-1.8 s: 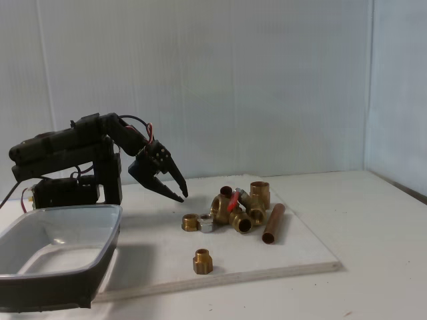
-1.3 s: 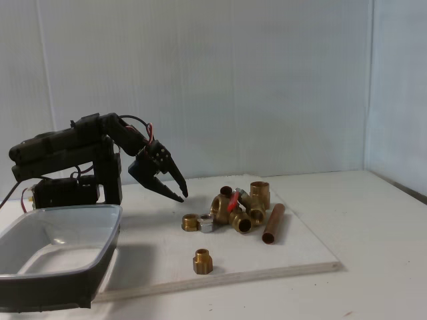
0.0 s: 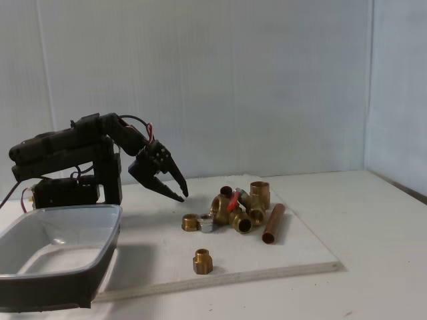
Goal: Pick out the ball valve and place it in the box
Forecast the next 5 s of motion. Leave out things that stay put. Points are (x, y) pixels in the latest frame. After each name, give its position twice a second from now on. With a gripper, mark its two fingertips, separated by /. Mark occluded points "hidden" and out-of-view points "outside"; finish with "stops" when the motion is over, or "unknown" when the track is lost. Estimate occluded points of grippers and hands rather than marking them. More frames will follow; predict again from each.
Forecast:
gripper: (185, 200)/(186, 199) (208, 171)/(208, 170) (213, 112)/(213, 111) (237, 148)/(238, 147) (234, 167)/(236, 167) (234, 185)/(250, 186) (231, 198)/(246, 200) (234, 201)/(248, 202) (234, 202)/(236, 202) (234, 202)/(236, 202) (236, 195)/(238, 195)

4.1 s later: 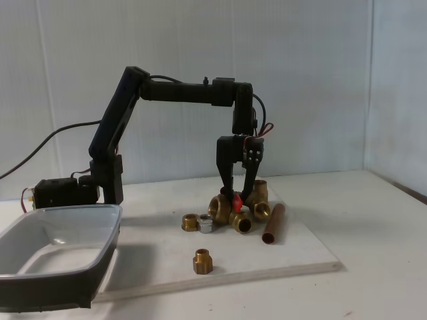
brass ball valve with red handle: (252, 206) (252, 207) (252, 208) (252, 208) (252, 208) (252, 208) (252, 208) (251, 208) (249, 208) (252, 204) (267, 197)
copper pipe: (274, 223) (275, 224) (276, 224) (276, 224) (275, 224) (274, 223) (274, 223) (274, 223) (274, 223) (278, 224) (287, 225)
gripper: (234, 202)/(236, 202) (234, 202)/(236, 202) (239, 187)/(240, 187) (243, 177)/(243, 177) (241, 185)/(264, 184) (220, 200)/(239, 202) (220, 213)/(239, 216) (226, 212)/(246, 215) (227, 210)/(228, 211) (240, 198)/(241, 198) (252, 187)/(253, 187)

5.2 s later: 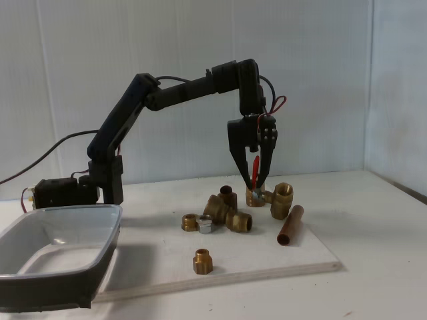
brass ball valve with red handle: (274, 194) (258, 200) (243, 206) stops
gripper: (253, 186)/(254, 186) (266, 172)/(266, 172) (266, 171)/(266, 171) (249, 191)/(271, 190) (249, 186)/(271, 185) (238, 193)/(260, 194) (237, 204)/(258, 207) (237, 202)/(259, 204) (239, 197)/(261, 198) (234, 202)/(256, 205) (231, 206)/(253, 209)

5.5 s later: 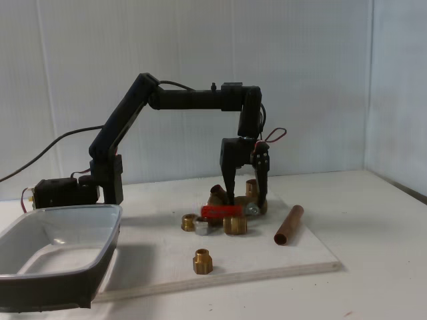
brass ball valve with red handle: (238, 207) (231, 209) (231, 211) (232, 212) (233, 213) (233, 213) (232, 213) (230, 213) (228, 213) (225, 214) (234, 211)
small brass bushing: (190, 223) (189, 223) (189, 223) (189, 223) (189, 223) (189, 223) (189, 223) (187, 223) (185, 223) (183, 223) (181, 223)
large brass reducer: (218, 211) (217, 211) (217, 211) (215, 211) (214, 211) (214, 211) (214, 211) (212, 211) (211, 211) (208, 212) (207, 212)
gripper: (232, 206)/(248, 208) (231, 209)/(241, 211) (234, 216)/(245, 217) (238, 214)/(240, 214) (243, 206)/(245, 206) (244, 209)/(267, 211) (235, 216)/(255, 219) (230, 217)/(249, 220) (230, 218)/(248, 221) (230, 217)/(238, 219) (239, 212)/(246, 213)

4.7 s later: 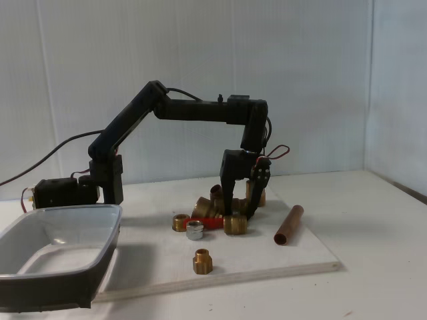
brass ball valve with red handle: (223, 215) (241, 208) (242, 207) (246, 176) (250, 144) (236, 130) (195, 141) (147, 152) (106, 160) (71, 167) (60, 175)
gripper: (230, 217)/(238, 219) (248, 205)/(256, 206) (249, 204)/(257, 204) (258, 167)/(266, 165) (258, 136)/(265, 133) (243, 118)/(250, 114) (192, 137)/(199, 134) (141, 146)/(146, 142) (99, 152)/(101, 149) (64, 157)/(64, 155) (50, 169)/(49, 168)

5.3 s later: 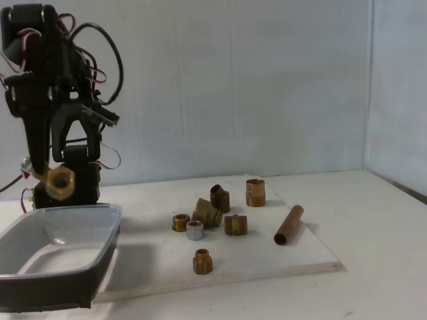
brass ball valve with red handle: (53, 180) (53, 193) (49, 228) (53, 238) (60, 242) (52, 256) (36, 278) (23, 295) stops
gray plastic box: (55, 257) (55, 257) (55, 257) (55, 257) (55, 257) (52, 259) (48, 262) (44, 265) stops
gripper: (43, 171)/(42, 171) (45, 181)/(44, 182) (38, 217)/(36, 220) (44, 225)/(42, 228) (49, 231)/(48, 235) (52, 237)/(52, 240) (52, 237)/(50, 247) (52, 237)/(50, 248) (50, 226)/(47, 237) (85, 167)/(94, 163) (131, 139)/(146, 129)

